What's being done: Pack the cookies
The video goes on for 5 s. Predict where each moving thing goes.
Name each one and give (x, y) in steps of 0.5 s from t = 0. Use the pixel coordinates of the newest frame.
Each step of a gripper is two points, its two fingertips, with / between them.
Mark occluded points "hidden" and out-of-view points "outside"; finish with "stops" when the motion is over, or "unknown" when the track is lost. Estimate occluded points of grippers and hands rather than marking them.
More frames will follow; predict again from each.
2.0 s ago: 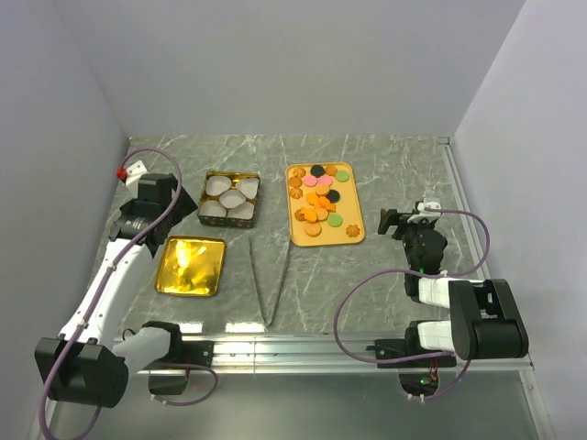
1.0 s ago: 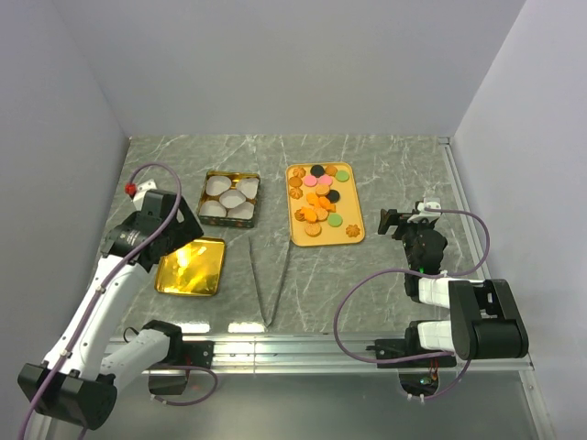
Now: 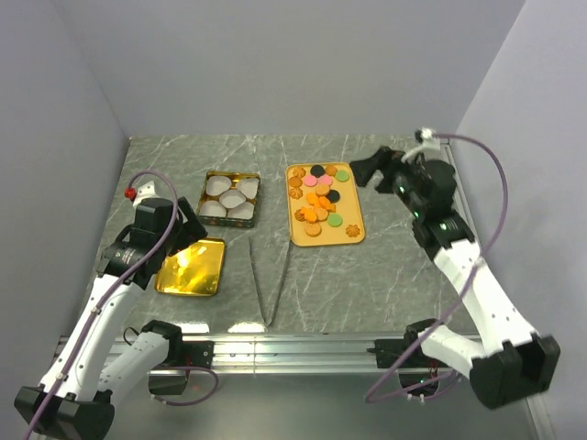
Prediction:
metal tongs: (270, 279) (270, 279) (270, 279) (270, 279) (269, 279) (272, 274) (285, 259) (325, 243) (342, 224) (329, 215) (317, 210)
robot's right gripper: (353, 163)/(379, 166) (283, 233)/(313, 233) (263, 286)/(294, 281) (253, 289)/(283, 286) (253, 290)/(282, 287) (260, 288)/(278, 286) (274, 274)/(292, 272) (314, 265)/(333, 264) (335, 233)/(354, 233) (321, 230)/(335, 230) (311, 218)/(326, 219)

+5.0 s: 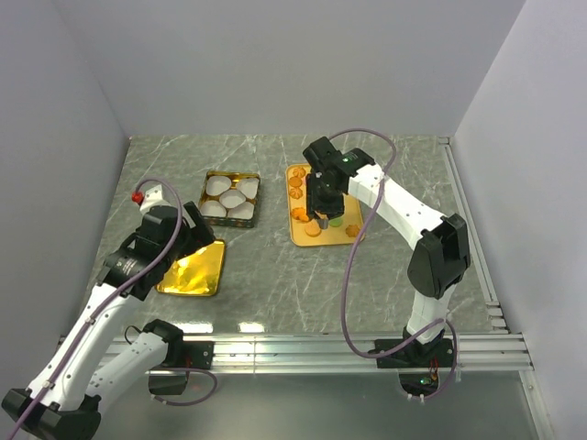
metal tongs: (317, 210) (310, 213) (312, 224) (307, 224) (312, 225) (307, 211) (284, 187) (258, 182) (256, 189) (276, 194) (286, 187)
square cookie tin with paper cups: (229, 199) (229, 199) (229, 199) (229, 199) (229, 199) (229, 199) (229, 199) (229, 199) (229, 199) (253, 198) (262, 201)
orange fish-shaped cookie: (304, 215) (300, 216) (301, 216) (300, 216) (304, 215) (299, 201) (274, 175) (245, 171) (247, 179) (267, 181) (271, 184)
robot's left gripper: (180, 244)/(211, 229) (175, 243)/(206, 227) (171, 245)/(202, 228) (170, 245)/(200, 228) stops
robot's right gripper: (312, 218)/(327, 219) (304, 221)/(321, 221) (305, 229)/(323, 228) (302, 231)/(321, 230) (306, 235)/(320, 233) (305, 222)/(318, 220) (282, 194)/(295, 194) (255, 189)/(267, 189) (253, 197)/(264, 197) (275, 202)/(287, 202) (283, 193)/(301, 193)

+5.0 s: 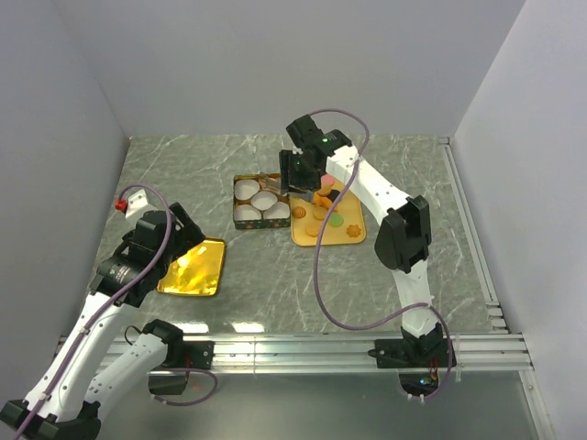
metal tongs: (286, 186) (306, 172) (337, 194) (344, 206) (342, 207) (343, 208) (335, 188) (326, 165) (277, 178) (260, 182) (259, 184)
orange fish-shaped cookie: (328, 204) (328, 204) (328, 204) (328, 204) (328, 203) (328, 201) (323, 180) (316, 155) (262, 177) (245, 181) (243, 184)
robot's right gripper: (283, 193)/(302, 193) (290, 183)/(309, 184) (337, 199)/(355, 201) (340, 213)/(357, 214) (338, 215)/(354, 216) (339, 214)/(351, 214) (339, 204)/(351, 205) (324, 172)/(337, 174) (275, 183)/(286, 184) (259, 187)/(270, 188) (257, 191)/(268, 192)

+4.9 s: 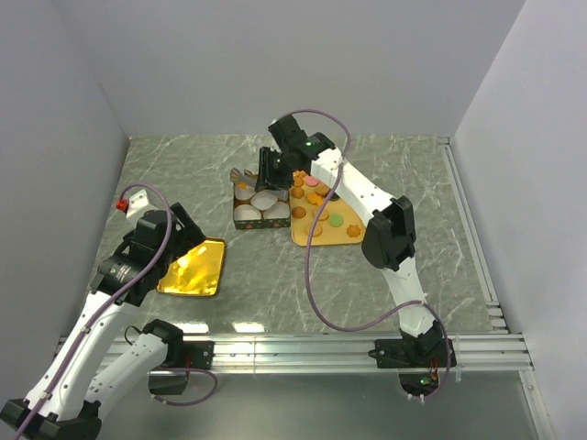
metal tongs: (259, 184) (260, 185) (265, 182) (296, 171) (337, 189) (335, 187) (334, 190) (332, 193) (329, 193) stops
robot's right gripper: (257, 190)/(268, 191) (259, 190)/(271, 191) (262, 191)/(277, 192) (290, 173)/(306, 174) (336, 196)/(351, 197) (333, 192)/(347, 193) (332, 197)/(345, 198) (329, 199)/(339, 201) (326, 201)/(333, 202) (325, 198)/(331, 200) (324, 196)/(329, 197)

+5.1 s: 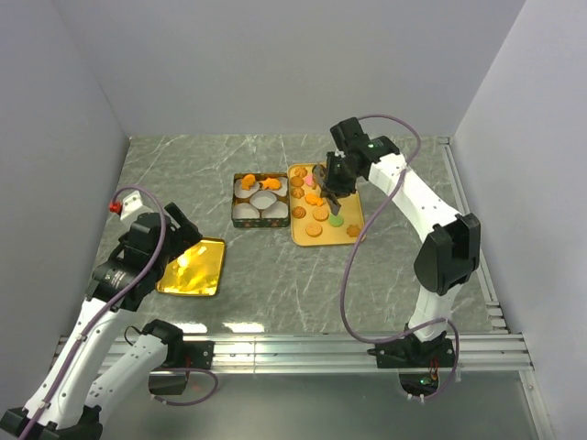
metal tongs: (327, 190) (287, 195) (279, 197) (276, 201) (278, 204) (280, 202) (285, 196) (295, 189) (313, 190) (327, 197) (327, 202)
round tan cookie: (318, 180) (271, 187) (263, 190) (261, 193) (262, 198) (262, 200) stops
robot's right gripper: (322, 196)/(328, 197) (287, 202)/(292, 202) (277, 205)/(282, 205) (274, 209)/(279, 209) (276, 214)/(281, 214) (281, 209)/(288, 209) (277, 208)/(287, 208) (280, 204)/(291, 204) (317, 183)/(329, 185) (324, 206)/(338, 207) (323, 208)/(339, 209)

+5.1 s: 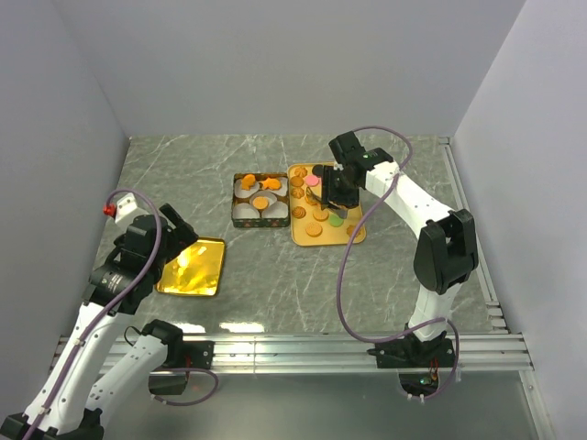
metal tongs: (327, 203) (324, 203) (323, 213) (315, 212) (299, 208) (279, 207) (265, 209) (262, 213) (267, 210) (284, 201) (327, 210)
orange fish-shaped cookie: (316, 199) (315, 199) (314, 199) (305, 198) (286, 196) (263, 197) (247, 200) (245, 207) (244, 212) stops
robot's right gripper: (323, 208)/(339, 209) (320, 210)/(336, 211) (321, 220)/(333, 220) (322, 213)/(332, 213) (312, 208)/(322, 208) (278, 214)/(288, 213) (265, 217)/(275, 216) (262, 221)/(274, 219) (260, 221)/(274, 219) (282, 205)/(297, 203) (325, 217)/(341, 216)

